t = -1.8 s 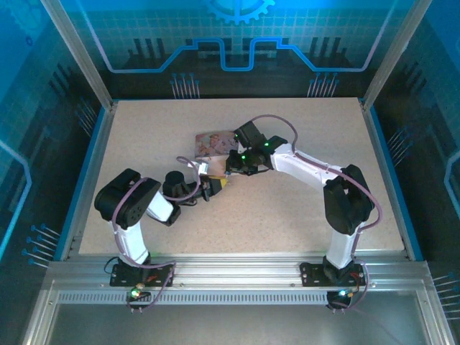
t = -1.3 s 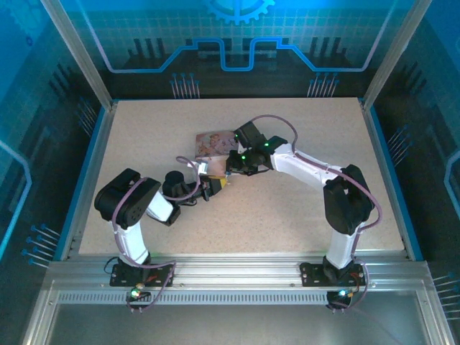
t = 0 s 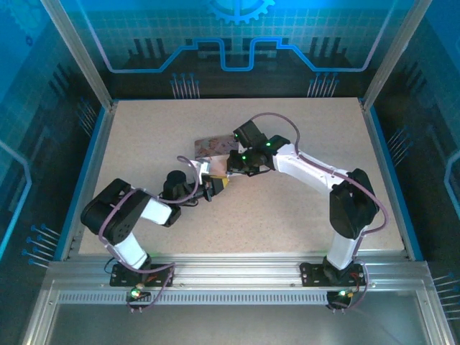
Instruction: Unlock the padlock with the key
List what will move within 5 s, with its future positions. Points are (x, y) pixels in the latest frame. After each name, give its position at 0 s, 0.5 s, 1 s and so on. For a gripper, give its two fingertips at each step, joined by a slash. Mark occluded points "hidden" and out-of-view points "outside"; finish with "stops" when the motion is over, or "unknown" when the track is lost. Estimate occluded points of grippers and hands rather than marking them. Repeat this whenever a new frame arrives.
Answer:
small blue padlock: (229, 173) (228, 175) (228, 175) (229, 175) (230, 175) (230, 176) (230, 177) (230, 178) (231, 178) (231, 178) (234, 183)
small silver key: (229, 178) (226, 180) (227, 181) (228, 181) (229, 181) (229, 182) stops

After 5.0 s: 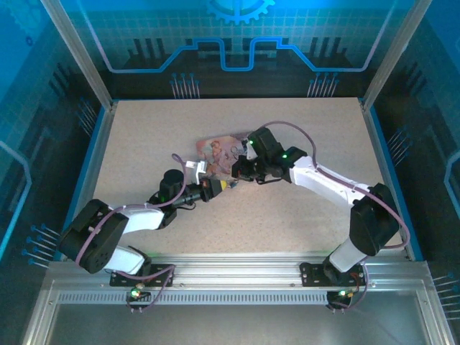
small silver key: (229, 185) (229, 190) (230, 195) (229, 194) (229, 193) (229, 193) (228, 191) (227, 190) (226, 190) (221, 190) (216, 193)
robot's left gripper: (225, 183)/(225, 183) (226, 191)/(226, 191) (227, 194)/(227, 194) (227, 192)/(227, 192) (227, 192)/(227, 192) (226, 192)/(227, 194) (222, 185)/(224, 191) (225, 189)/(226, 191) (225, 190)/(225, 190) (213, 193)/(213, 193) (208, 199)/(208, 199)
robot's right gripper: (232, 175)/(232, 175) (231, 183)/(237, 184) (229, 184)/(233, 182) (231, 189)/(234, 187) (230, 191)/(230, 191) (229, 191)/(229, 191) (229, 189)/(229, 189) (229, 189)/(229, 189) (229, 188)/(233, 186) (232, 193)/(247, 190) (230, 188)/(243, 187)

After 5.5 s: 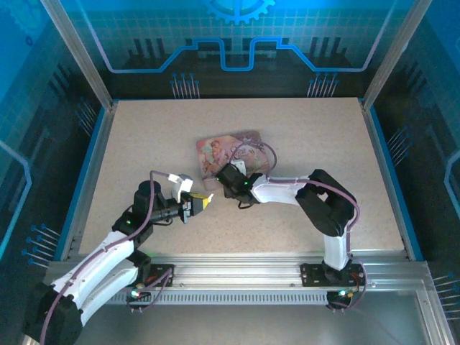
pink illustrated tin box: (230, 158) (230, 157) (225, 160) (221, 164) (224, 163) (227, 162) stops
small silver key: (211, 197) (211, 198) (216, 203) (220, 197) (222, 190) (223, 187) stops
robot's left gripper: (207, 200)/(207, 200) (208, 201)/(208, 201) (213, 205)/(213, 205) (217, 201)/(217, 201) (220, 193)/(220, 193) (219, 189)/(219, 189) stops
robot's right gripper: (230, 186)/(242, 185) (234, 184)/(238, 183) (228, 183)/(232, 182) (226, 183)/(229, 184) stops

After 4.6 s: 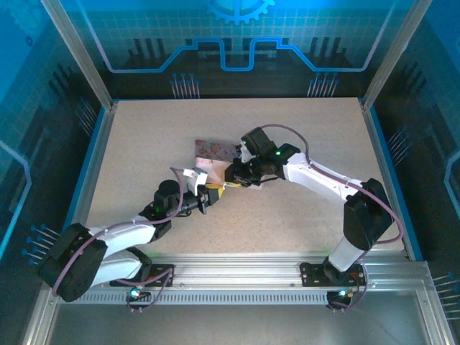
small silver key: (224, 185) (225, 185) (225, 185) (226, 187) (228, 190) stops
robot's left gripper: (222, 188)/(222, 189) (221, 187)/(221, 187) (221, 188)/(221, 188) (223, 186)/(224, 186) (227, 187)/(227, 187) (229, 194)/(229, 194) stops
robot's right gripper: (226, 181)/(229, 182) (225, 182)/(228, 183) (225, 182)/(228, 183) (226, 182)/(229, 183) (229, 183)/(232, 184) (224, 188)/(236, 191) (232, 191)/(242, 195) (234, 187)/(238, 190) (232, 183)/(238, 188) (231, 182)/(237, 188) (229, 181)/(235, 186)

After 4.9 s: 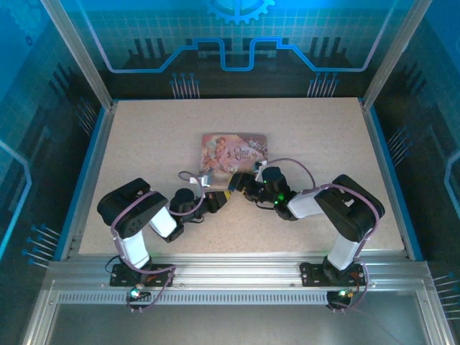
robot's left gripper: (228, 194)/(228, 194) (228, 196)/(228, 196) (229, 197)/(229, 197) (229, 196)/(229, 196) (229, 197)/(229, 197) (229, 195)/(229, 195) (229, 194)/(229, 194) (228, 192)/(228, 192) (227, 194)/(228, 194) (221, 197)/(224, 197) (215, 190)/(218, 190)
robot's right gripper: (229, 181)/(235, 186) (232, 183)/(236, 186) (235, 189)/(240, 193) (229, 182)/(235, 186) (231, 187)/(238, 192) (227, 183)/(234, 188) (227, 183)/(232, 187) (229, 184)/(231, 186) (227, 185)/(228, 186) (223, 186)/(226, 188) (234, 201)/(244, 204)

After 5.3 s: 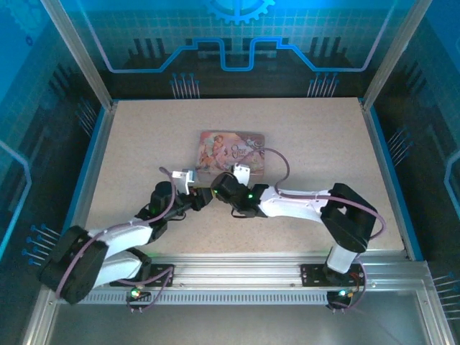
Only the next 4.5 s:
robot's left gripper: (209, 189)/(214, 190) (193, 193)/(200, 195) (191, 198)/(198, 200) (190, 198)/(198, 200) (191, 199)/(199, 201) (194, 197)/(202, 200) (205, 196)/(212, 198) (213, 199)/(219, 201) (218, 193)/(223, 195) (219, 190)/(224, 192)

